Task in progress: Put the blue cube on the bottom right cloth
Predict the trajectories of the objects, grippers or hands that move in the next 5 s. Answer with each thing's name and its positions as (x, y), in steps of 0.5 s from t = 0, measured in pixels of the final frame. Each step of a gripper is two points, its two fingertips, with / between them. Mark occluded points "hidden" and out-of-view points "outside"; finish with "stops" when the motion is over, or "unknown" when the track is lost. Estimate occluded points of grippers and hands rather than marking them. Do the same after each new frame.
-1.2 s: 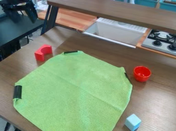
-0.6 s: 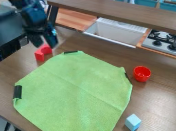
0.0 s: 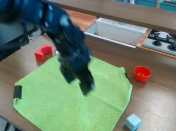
light blue cube: (133, 122) (133, 122) hidden (132, 122) (128, 113) (119, 95) (108, 84) hidden hidden hidden (73, 119)
black robot gripper: (69, 83)/(86, 95) (104, 110)/(121, 130) (119, 114)/(135, 130) (125, 117)/(137, 130) (124, 110)/(132, 122) (116, 93)/(123, 104) (100, 83)/(106, 92) (87, 86)/(93, 95) (74, 89)/(79, 98) (70, 111)/(77, 122) (68, 117)/(77, 130)

